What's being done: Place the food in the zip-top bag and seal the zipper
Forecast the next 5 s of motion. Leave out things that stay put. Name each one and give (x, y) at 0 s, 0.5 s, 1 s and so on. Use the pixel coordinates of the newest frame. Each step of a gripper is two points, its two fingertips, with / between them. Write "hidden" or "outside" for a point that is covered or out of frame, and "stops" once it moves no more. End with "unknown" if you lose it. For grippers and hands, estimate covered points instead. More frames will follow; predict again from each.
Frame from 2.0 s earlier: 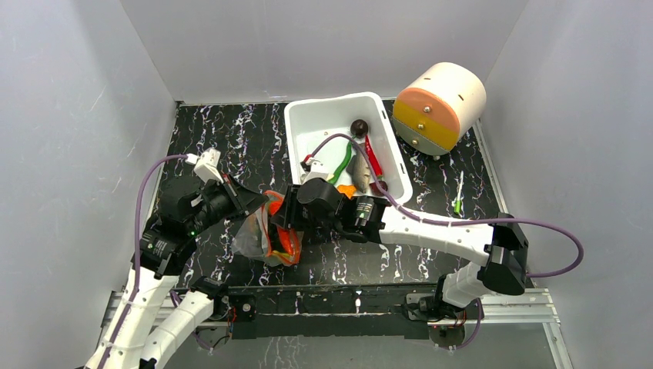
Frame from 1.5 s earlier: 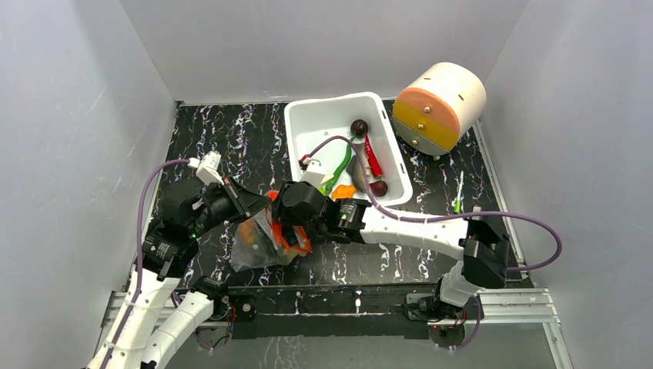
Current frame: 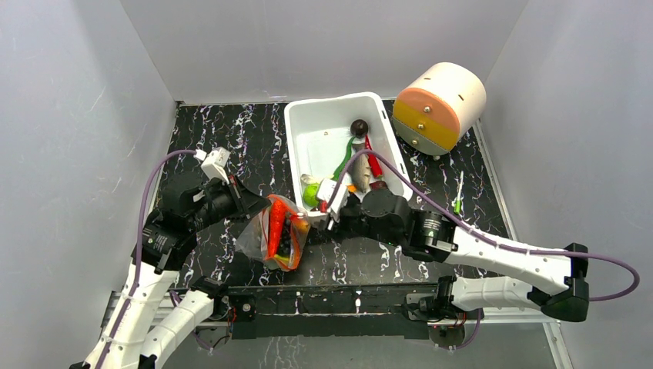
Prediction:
clear zip-top bag with orange zipper: (273, 233) (254, 221) (249, 222) (250, 227) (250, 228) (250, 228) (250, 228) (250, 228) (250, 228) (251, 229) (255, 230)
orange toy carrot: (276, 227) (256, 214) (255, 216) (259, 223) (259, 224) (259, 224) (259, 224) (259, 224) (259, 224) (261, 225) (268, 226)
robot's left gripper: (270, 201)/(270, 201) (250, 190)/(250, 190) (244, 188)/(244, 188) (249, 201)/(249, 201) (251, 204)/(251, 204) (253, 204)/(253, 204) (254, 203)/(254, 203) (254, 203)/(254, 203) (253, 204)/(253, 204) (257, 203)/(257, 203) (263, 204)/(263, 204)
robot's right gripper: (314, 221)/(321, 204) (320, 173)/(335, 163) (333, 149)/(347, 143) (352, 142)/(363, 139) (356, 140)/(364, 138) (363, 135)/(370, 133) (362, 131)/(368, 129) (364, 135)/(368, 133) (365, 135)/(365, 135) (361, 125)/(362, 125) (353, 121)/(353, 121)

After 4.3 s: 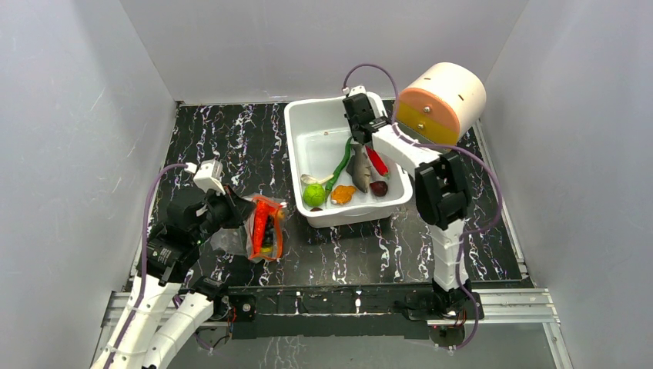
clear zip-top bag with orange zipper: (250, 228) (254, 230) (261, 232) (269, 237) (268, 241) (269, 245) (269, 246) (268, 247) (271, 250) (272, 245) (271, 222)
orange toy carrot: (259, 224) (266, 226) (274, 228) (278, 235) (278, 240) (275, 246) (274, 249) (274, 251) (274, 253) (274, 251) (275, 239)
red toy chili pepper: (374, 156) (376, 154) (361, 163) (333, 193) (299, 224) (278, 240) (272, 250) (270, 255) (275, 252) (280, 242) (280, 235)
robot's left gripper: (255, 204)/(255, 204) (259, 203)/(259, 203) (265, 205)/(265, 205) (266, 207)/(266, 207) (269, 210)/(269, 210) (271, 214)/(271, 214) (272, 214)/(272, 214) (272, 215)/(272, 215) (273, 218)/(273, 218) (278, 225)/(278, 225) (278, 225)/(278, 225)
robot's right gripper: (364, 131)/(365, 131) (360, 125)/(360, 125) (339, 133)/(339, 133) (306, 200)/(305, 200) (287, 257)/(286, 257) (270, 270)/(270, 270) (261, 270)/(261, 270) (265, 286)/(265, 286) (266, 287)/(266, 287) (265, 276)/(265, 276) (270, 264)/(270, 264)

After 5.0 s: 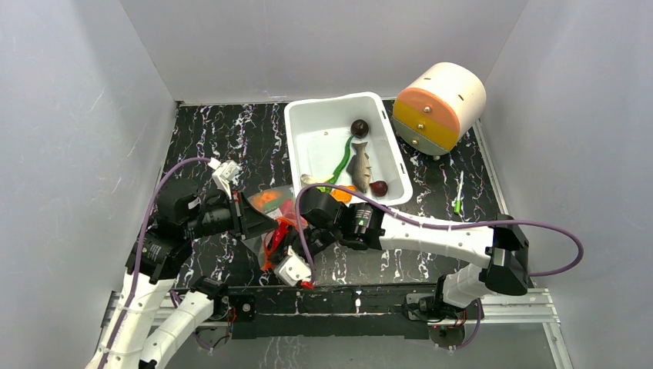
clear zip-top bag with orange zipper: (271, 223) (270, 209) (270, 218) (270, 218) (282, 243) (278, 251) (271, 243) (276, 248) (279, 251) (284, 255) (288, 259)
orange toy carrot: (276, 240) (274, 236) (275, 240) (274, 238) (290, 256) (288, 258) (280, 253) (287, 257) (287, 259) (285, 257) (283, 256)
red toy chili pepper: (280, 235) (281, 229) (279, 229) (279, 227) (286, 235) (289, 236) (290, 232) (294, 233) (294, 232) (291, 235) (289, 237)
robot's left gripper: (278, 225)/(278, 225) (279, 223)/(279, 223) (278, 225)/(278, 225) (279, 223)/(279, 223) (277, 219)/(277, 219) (277, 216)/(277, 216) (278, 215)/(278, 215) (278, 214)/(278, 214) (278, 215)/(278, 215) (268, 208)/(269, 208) (263, 206)/(272, 209)
robot's right gripper: (269, 262)/(269, 261) (270, 254)/(270, 254) (267, 250)/(266, 250) (271, 249)/(269, 248) (279, 254)/(272, 239) (288, 251)/(282, 231) (309, 247)/(305, 229) (308, 242)/(307, 229) (302, 233)/(302, 233) stops

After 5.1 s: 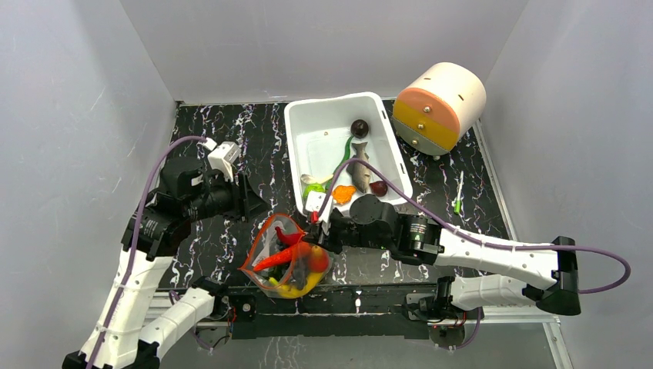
clear zip-top bag with orange zipper: (288, 259) (289, 257) (290, 240) (285, 239) (286, 239) (303, 250) (299, 252) (293, 253) (287, 256) (282, 260) (279, 263)
orange toy carrot: (283, 256) (283, 253) (292, 238) (292, 232) (292, 233) (303, 244) (298, 245) (291, 246) (285, 248) (280, 252) (278, 255)
red toy chili pepper: (289, 236) (290, 231) (297, 215) (304, 218) (301, 221) (313, 232) (309, 234) (303, 235) (296, 237) (289, 240) (286, 243)
robot's left gripper: (263, 204)/(270, 207) (265, 218)/(276, 222) (263, 229)/(269, 231) (267, 209)/(267, 209) (263, 215)/(263, 215) (262, 214)/(262, 215) (270, 195)/(279, 210) (287, 202)/(291, 223) (292, 206)/(293, 230) (297, 218)/(295, 238) (292, 232)/(292, 232)
robot's right gripper: (302, 236)/(302, 235) (303, 232)/(303, 232) (310, 229)/(310, 229) (317, 223)/(317, 222) (318, 221)/(318, 221) (316, 224)/(316, 224) (307, 231)/(307, 230) (302, 229)/(302, 229) (300, 233)/(300, 233) (292, 230)/(293, 229) (295, 229)/(296, 228)

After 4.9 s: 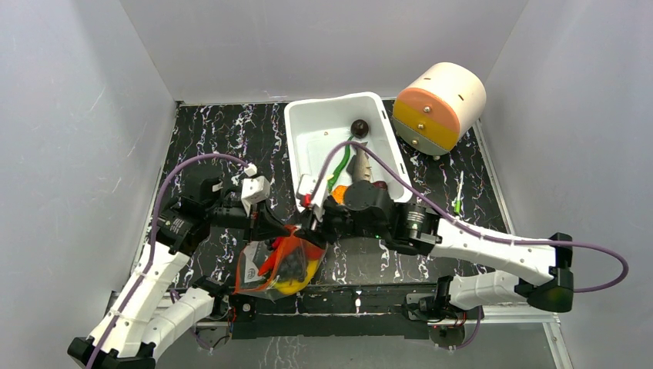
clear zip-top bag with orange zipper: (279, 263) (281, 264) (283, 265) (285, 264) stops
red toy chili pepper: (286, 243) (287, 245) (288, 247) (292, 247) (296, 248) (306, 249) (319, 250) stops
robot's right gripper: (294, 232)/(298, 219) (300, 248)/(303, 228) (297, 237)/(297, 237) (293, 240)/(293, 240) (291, 240)/(291, 240) (292, 240)/(292, 240) (300, 237)/(301, 232) (289, 241)/(291, 229) (291, 242)/(292, 235) (293, 238)/(293, 238) (297, 230)/(297, 230)

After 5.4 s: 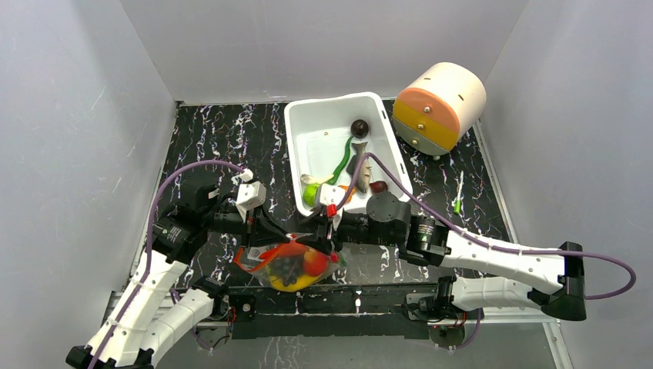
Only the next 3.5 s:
orange toy carrot: (283, 251) (282, 250) (283, 249) (282, 248) (279, 247) (279, 246) (282, 243) (291, 241)
robot's left gripper: (290, 238)/(290, 238) (291, 238)/(291, 238) (287, 236)/(287, 236) (288, 236)/(288, 236) (291, 230)/(291, 236) (292, 223)/(292, 236) (291, 227)/(291, 228) (290, 230)/(290, 230)

